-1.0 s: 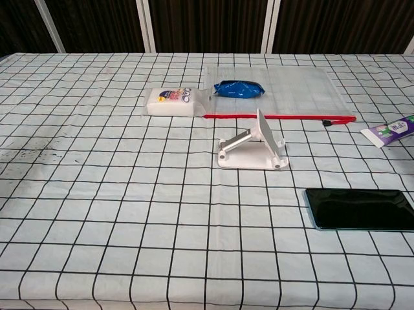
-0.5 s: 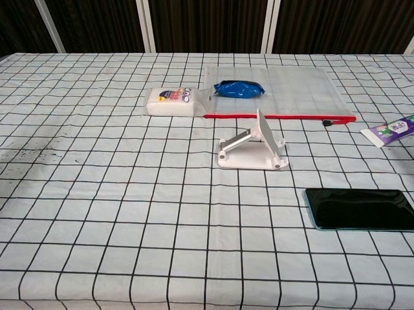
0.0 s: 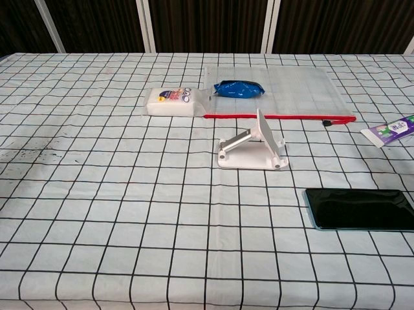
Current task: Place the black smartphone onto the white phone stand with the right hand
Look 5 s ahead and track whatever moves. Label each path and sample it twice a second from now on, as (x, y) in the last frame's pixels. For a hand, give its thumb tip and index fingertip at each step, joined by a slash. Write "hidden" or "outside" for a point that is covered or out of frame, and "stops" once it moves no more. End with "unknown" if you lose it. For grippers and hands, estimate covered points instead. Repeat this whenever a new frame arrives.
black smartphone: (364, 209) (364, 209) (364, 209) (364, 209) (364, 209) (363, 207) (364, 201) (349, 136) (328, 72) (306, 76) (284, 92)
right robot hand: outside (406, 227)/(358, 150) (380, 236)/(338, 170) (364, 238)/(328, 180) (355, 234)/(324, 181) (351, 230)/(328, 186) (352, 223)/(330, 177) (338, 146)/(328, 105) (323, 67)/(323, 39) (299, 74)/(305, 41) (277, 91)/(284, 56)

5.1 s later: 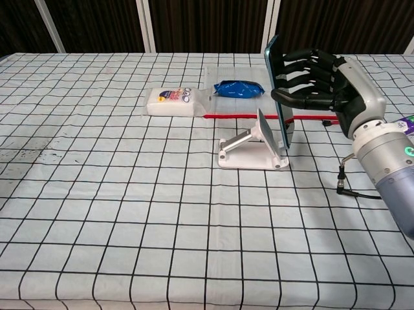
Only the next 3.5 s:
black smartphone: (279, 94) (267, 99) (264, 107) (262, 116) (263, 117) (259, 119) stops
right robot hand: (272, 94)/(280, 59) (259, 94)/(267, 63) (256, 103)/(264, 72) (253, 114)/(261, 82) (254, 115)/(262, 83) (251, 130)/(272, 76) (261, 137)/(283, 73) (350, 140)/(354, 63)

